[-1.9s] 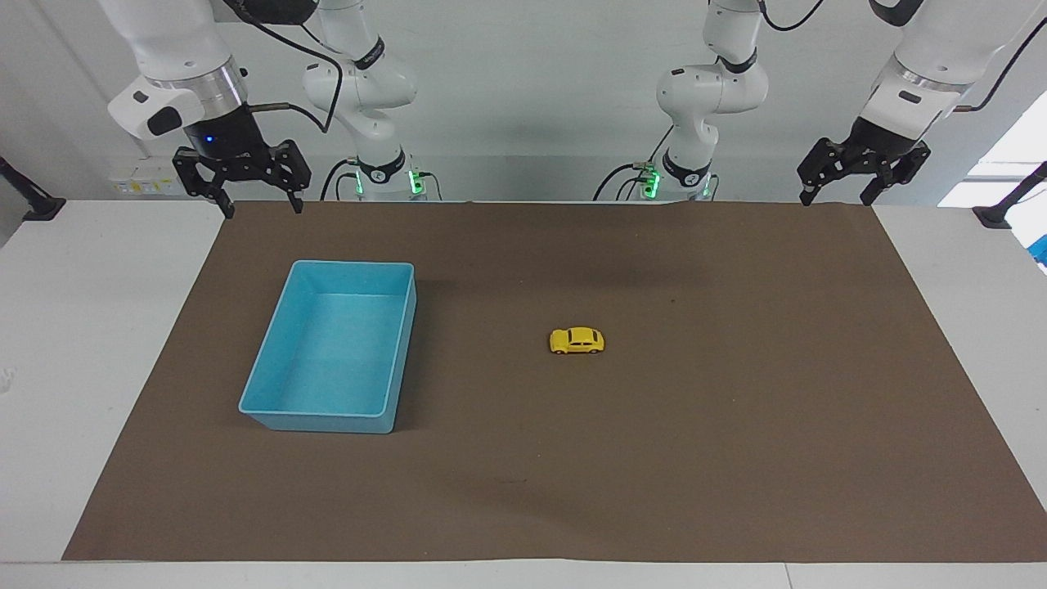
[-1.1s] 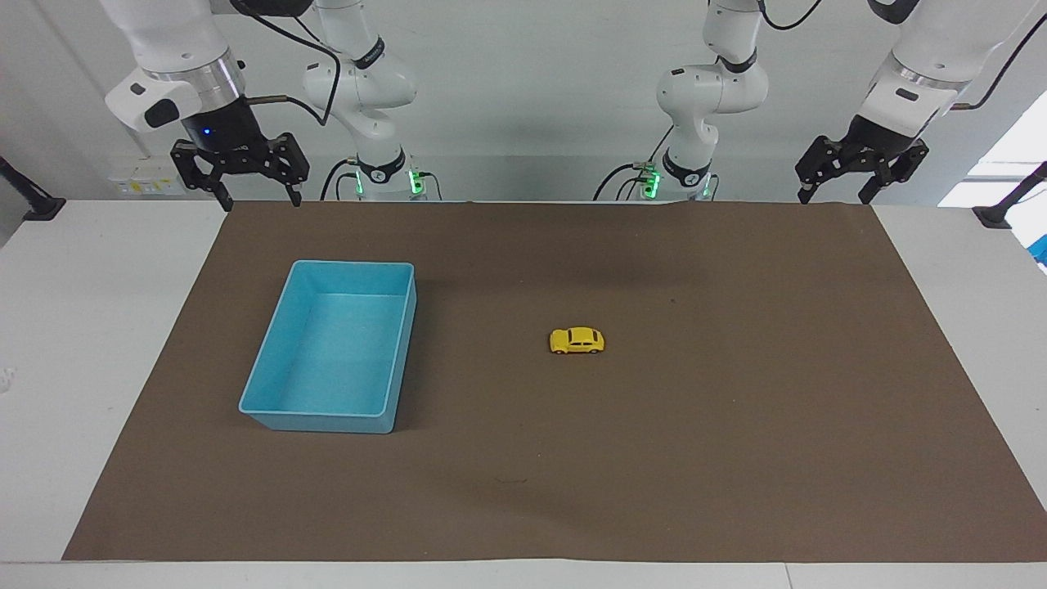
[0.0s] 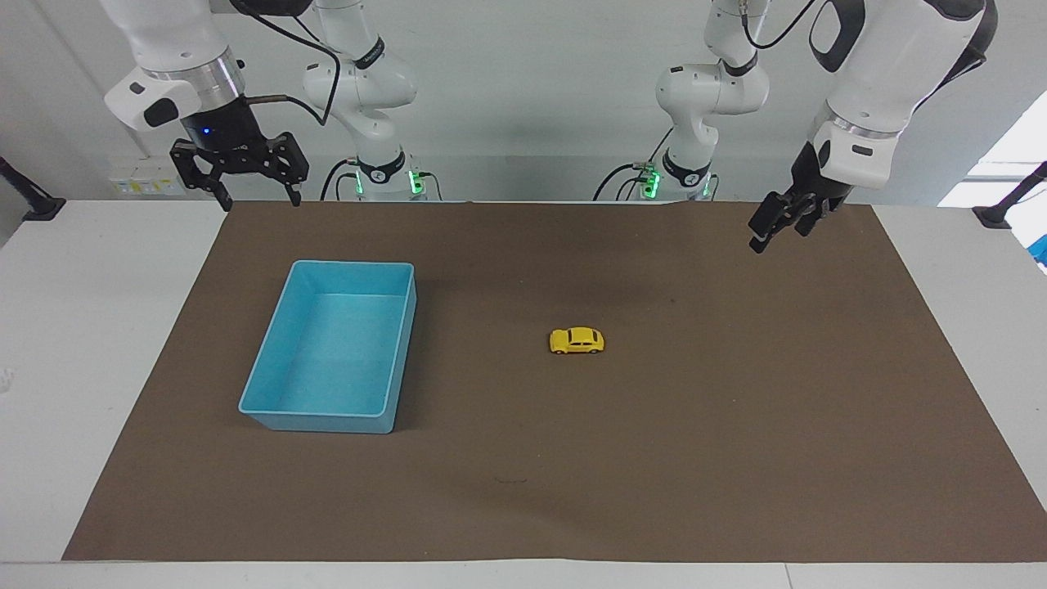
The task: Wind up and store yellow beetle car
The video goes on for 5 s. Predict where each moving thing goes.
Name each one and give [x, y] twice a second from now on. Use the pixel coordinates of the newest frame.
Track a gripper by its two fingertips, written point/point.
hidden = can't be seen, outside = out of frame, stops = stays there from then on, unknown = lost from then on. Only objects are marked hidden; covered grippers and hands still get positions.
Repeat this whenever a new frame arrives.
robot's left gripper: [759, 249]/[799, 232] [742, 273]/[744, 237] [731, 298]/[711, 257] [670, 327]/[656, 285] [623, 349]/[612, 308] [608, 349]/[598, 310] [600, 347]/[590, 309] [592, 350]/[581, 314] [586, 354]/[576, 318] [583, 350]/[577, 328] [583, 348]/[578, 331]

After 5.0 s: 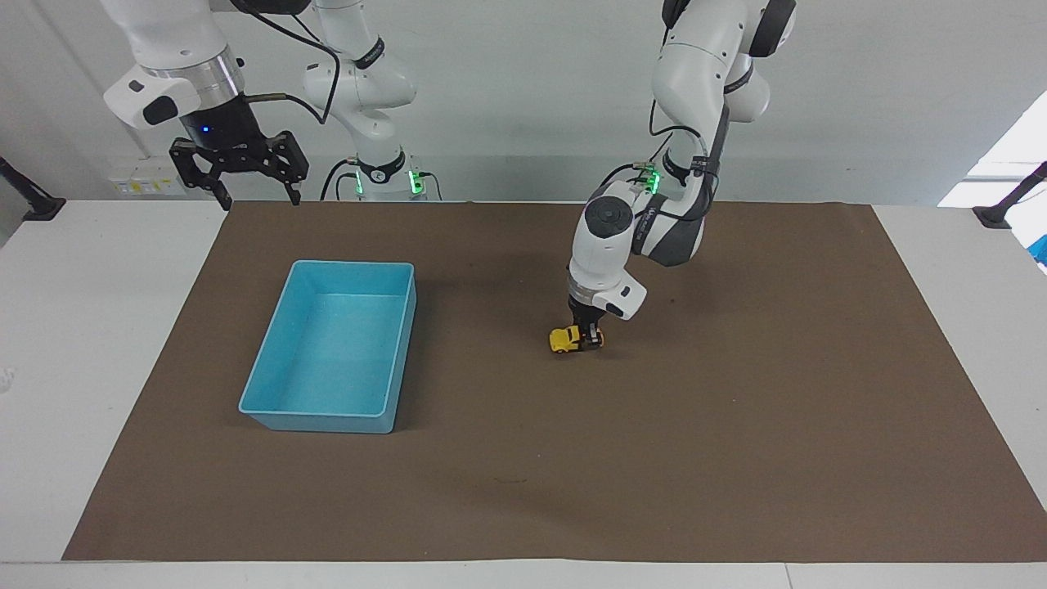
yellow beetle toy car: [576, 339] [598, 341] [625, 343] [639, 344] [594, 345] [475, 350] [434, 352] stops
robot's left gripper: [583, 348]/[578, 331] [600, 351]/[595, 333] [635, 354]/[630, 335] [649, 355]/[645, 336] [668, 366]/[658, 327] [670, 366]/[661, 327] [686, 371]/[683, 331] [699, 355]/[718, 323] [732, 324]/[775, 309] [765, 282]/[817, 280] [788, 246]/[846, 248]

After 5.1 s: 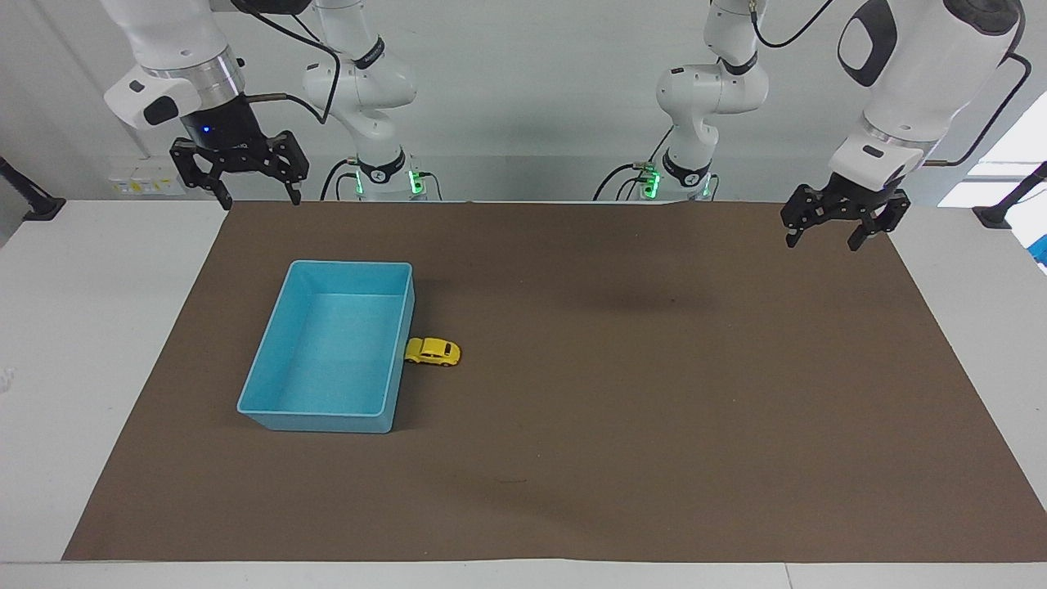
robot's left gripper: [796, 243]/[854, 245] [812, 217]/[872, 220] stops
robot's right gripper: [231, 205]/[295, 201] [250, 200]/[314, 191] [321, 217]/[371, 187] [396, 271]/[414, 229] [427, 314]/[430, 272] [428, 335]/[427, 295] [430, 358]/[430, 319] [425, 370]/[426, 331] [431, 371]/[431, 332] [431, 367]/[431, 337] [440, 361]/[440, 342]

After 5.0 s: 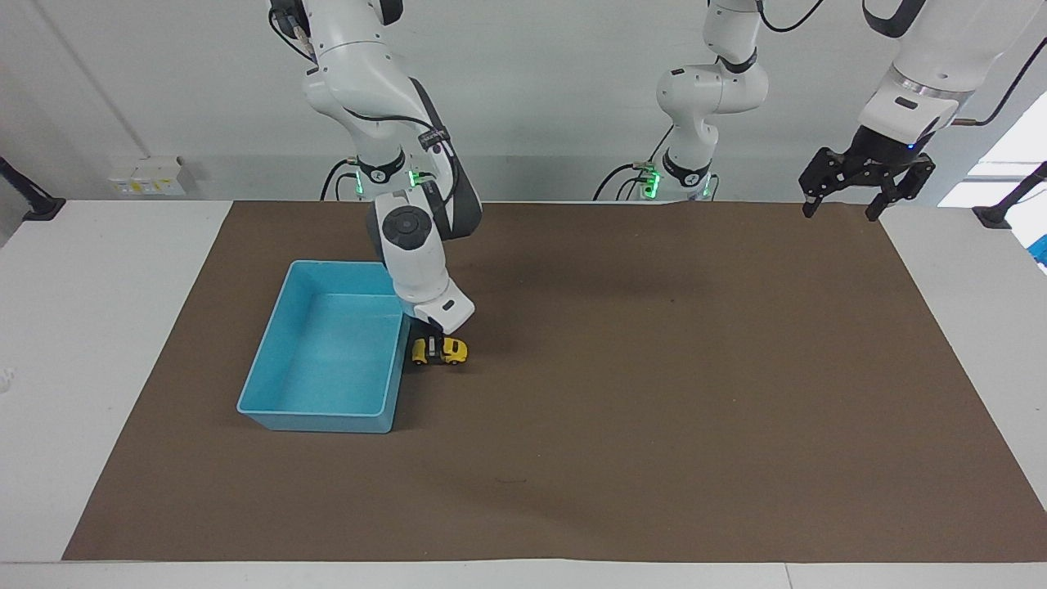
yellow beetle toy car: [440, 350] [453, 345] [440, 326] [400, 321] [350, 324] [344, 322] [345, 329] [345, 336] stops
robot's right gripper: [439, 361]/[439, 342] [454, 355]/[453, 335] [442, 338]/[442, 317] [398, 331]/[402, 310] [342, 336]/[346, 315] [338, 333]/[342, 312] [341, 340]/[346, 321] [341, 347]/[346, 327] [343, 349]/[347, 330] [340, 357]/[347, 319] [330, 357]/[339, 316]

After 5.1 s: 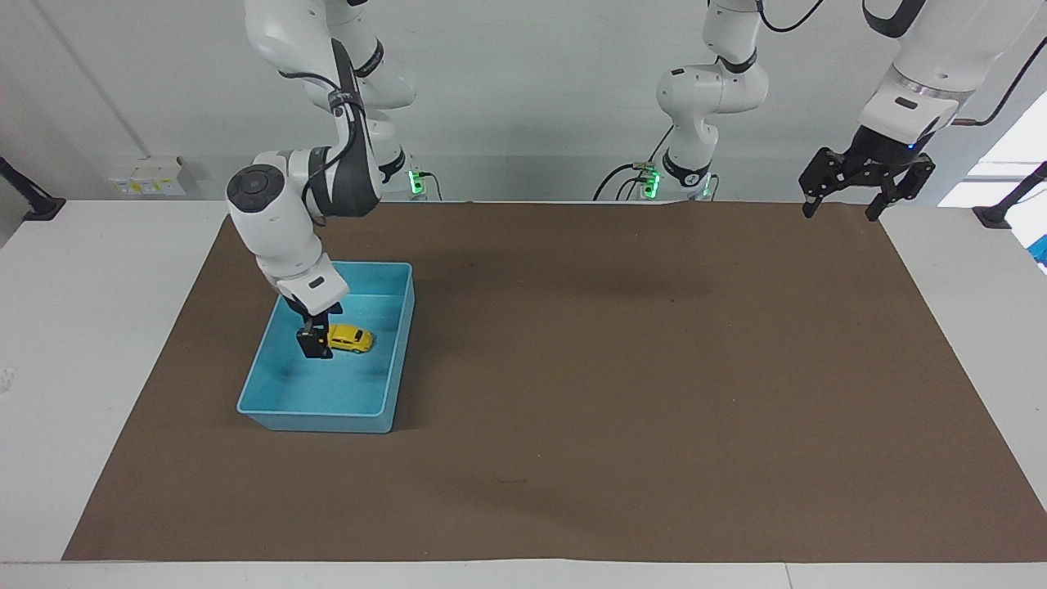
robot's right gripper: [327, 356]/[336, 315] [315, 353]/[327, 311] [300, 314]/[315, 275] [283, 277]/[316, 238] [285, 250]/[340, 223] [275, 221]/[338, 209] [266, 212]/[328, 208] [261, 210]/[323, 207] [250, 210]/[312, 208] [255, 209]/[318, 206] [250, 200]/[312, 198]

